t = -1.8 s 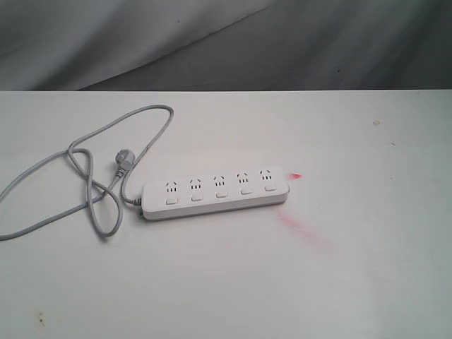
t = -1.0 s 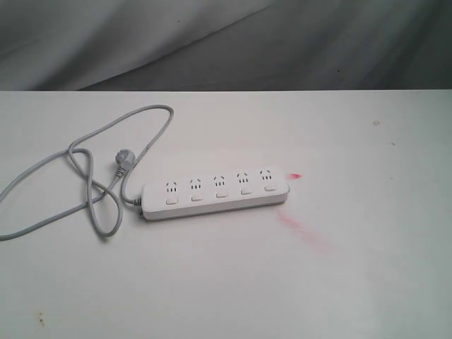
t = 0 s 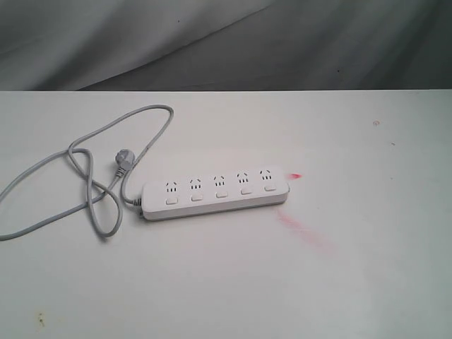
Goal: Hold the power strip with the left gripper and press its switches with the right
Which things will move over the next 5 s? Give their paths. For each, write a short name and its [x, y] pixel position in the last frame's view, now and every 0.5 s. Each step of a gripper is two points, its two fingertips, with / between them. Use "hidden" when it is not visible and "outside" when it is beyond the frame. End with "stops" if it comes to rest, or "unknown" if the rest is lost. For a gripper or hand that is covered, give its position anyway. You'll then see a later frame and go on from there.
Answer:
robot's left gripper: outside [34, 143]/[34, 143] [110, 162]/[110, 162] [151, 190]/[151, 190] [127, 156]/[133, 180] [138, 166]/[143, 209] [141, 177]/[147, 217] [145, 169]/[152, 208] [147, 183]/[152, 221] [149, 186]/[156, 222] [157, 189]/[163, 225]

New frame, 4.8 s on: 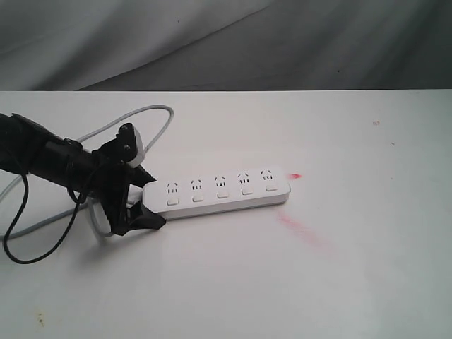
robot's right gripper: outside outside outside outside outside outside [328, 50]/[328, 50] [247, 144]/[247, 144] [194, 133]/[194, 133] [173, 165]/[173, 165] [168, 171]/[173, 147]

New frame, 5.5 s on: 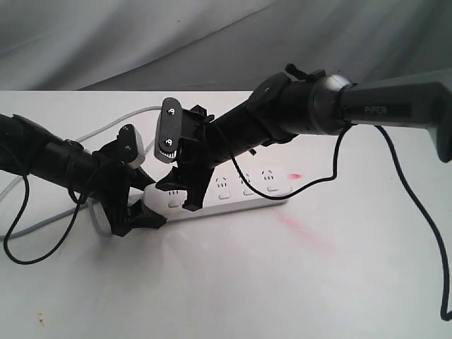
robot's right gripper: [159, 186]/[163, 158] [164, 191]/[161, 162] [166, 196]/[163, 167] [166, 196]/[163, 167] [166, 197]/[163, 168] [167, 201]/[165, 173] [169, 204]/[167, 175] [171, 208]/[171, 180] [178, 195]/[175, 165] [191, 180]/[189, 151] [196, 196]/[194, 168]

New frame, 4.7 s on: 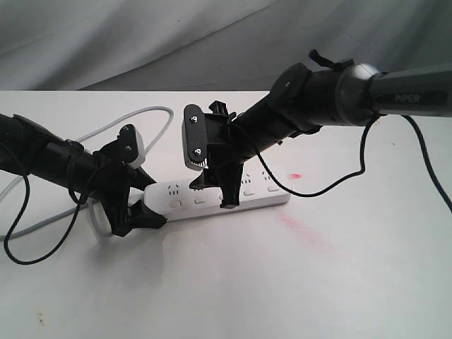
robot's right gripper: [193, 184]/[191, 155] [197, 198]/[194, 170] [196, 198]/[195, 170] [197, 206]/[196, 178] [199, 205]/[199, 178] [200, 201]/[201, 174] [207, 181]/[206, 152] [218, 178]/[218, 150] [219, 187]/[218, 159] [221, 193]/[220, 166] [221, 194]/[220, 166]

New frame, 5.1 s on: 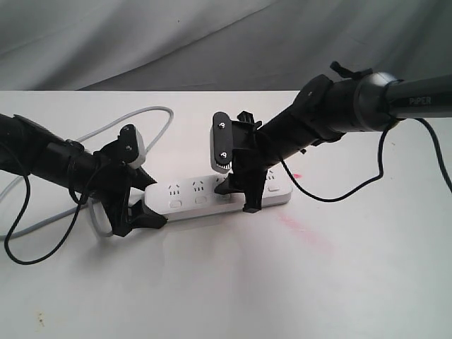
robot's right gripper: [221, 195]/[219, 168] [219, 196]/[219, 169] [223, 204]/[225, 177] [230, 191]/[230, 163] [241, 187]/[241, 159] [247, 186]/[247, 158] [248, 188]/[248, 160] [248, 189]/[249, 163] [248, 193]/[249, 167] [246, 198]/[249, 172] [249, 182]/[251, 154]

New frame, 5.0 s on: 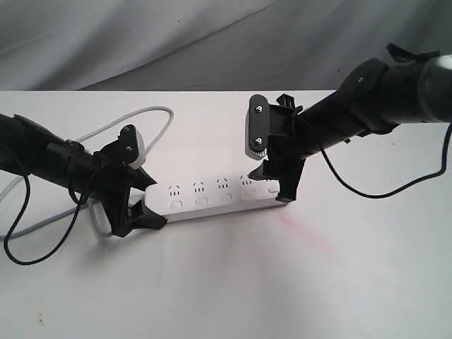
robot's right gripper: [251, 179]/[253, 151] [274, 181]/[277, 154] [273, 185]/[277, 159] [271, 188]/[276, 162] [271, 188]/[276, 162] [269, 197]/[275, 172] [273, 182]/[279, 155] [271, 152]/[279, 124] [334, 104]/[334, 103] outside outside

